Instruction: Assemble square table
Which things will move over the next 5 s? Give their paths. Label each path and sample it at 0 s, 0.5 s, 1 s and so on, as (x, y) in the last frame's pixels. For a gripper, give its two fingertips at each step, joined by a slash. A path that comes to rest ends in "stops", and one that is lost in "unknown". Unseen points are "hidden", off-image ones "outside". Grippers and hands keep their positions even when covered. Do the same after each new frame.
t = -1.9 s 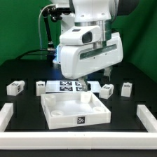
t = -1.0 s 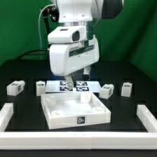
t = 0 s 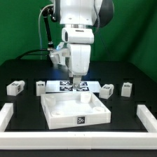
white square tabletop: (73, 108) (73, 108) (73, 108) (73, 108) (69, 108) (69, 109) (90, 112) (103, 116) (106, 117) (107, 117) (113, 119)
gripper: (75, 88)/(72, 83) (75, 92)/(72, 87) (71, 99)/(69, 94) (70, 99)/(69, 95) (69, 97)/(69, 97) (69, 97)/(69, 97) (84, 99)/(84, 99) (103, 106)/(102, 106) (103, 106)/(102, 106) (103, 106)/(103, 106) (112, 106)/(112, 106)

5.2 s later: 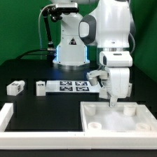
gripper: (112, 106)/(112, 106) (114, 109)/(110, 104) (114, 110)/(110, 104) (113, 102)/(109, 96) (124, 88)/(127, 84) (120, 88)/(136, 85) (117, 88)/(138, 87) (115, 85)/(136, 84) (114, 84)/(135, 84) (119, 83)/(139, 85) (120, 87)/(139, 89)

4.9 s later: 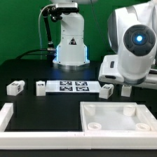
white table leg: (127, 89) (127, 89) (127, 88) (125, 86) (123, 83) (122, 71) (125, 70) (132, 71) (138, 74) (146, 81) (147, 85)
gripper: (120, 85)/(139, 88) (118, 89)/(137, 92) (123, 90)/(132, 91) (123, 90)/(131, 91) (117, 78)/(126, 78) (119, 76)/(129, 76) (120, 63)/(131, 62) (122, 61)/(135, 60) (130, 59)/(143, 58) (140, 66)/(152, 65) (140, 70)/(152, 69)

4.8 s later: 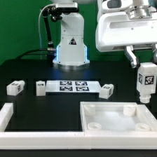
white table leg: (147, 82) (148, 90) (147, 100) (146, 107) (147, 109) (145, 110) (142, 112) stops
gripper: (140, 66)/(152, 65) (142, 74)/(154, 73) (141, 88)/(153, 87) (141, 92)/(153, 91) (139, 93)/(151, 92) (140, 95)/(151, 94) (135, 95)/(156, 94) (132, 95)/outside (126, 95)/(153, 94) (121, 97)/(148, 95) (131, 103)/outside

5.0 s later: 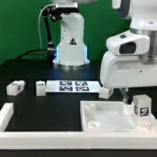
white table leg: (142, 112) (143, 112) (144, 113) (145, 114) stops
gripper: (131, 103)/outside (136, 104)/(153, 103) (139, 104)/(152, 105) (142, 103)/(151, 108) (143, 103)/(150, 109) (144, 101)/outside (133, 105)/outside (136, 109)/(156, 109) (139, 109)/(152, 111) (141, 108)/(148, 112) (134, 106)/outside

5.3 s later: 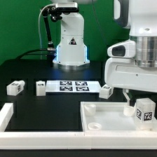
gripper: (135, 106)/outside (132, 111)/outside (139, 110)/(153, 110) (139, 108)/(148, 112) (141, 108)/(147, 112) (144, 106)/(150, 114) (136, 107)/outside (131, 109)/outside (138, 109)/(152, 112) (136, 107)/(144, 111) (137, 106)/(141, 111)

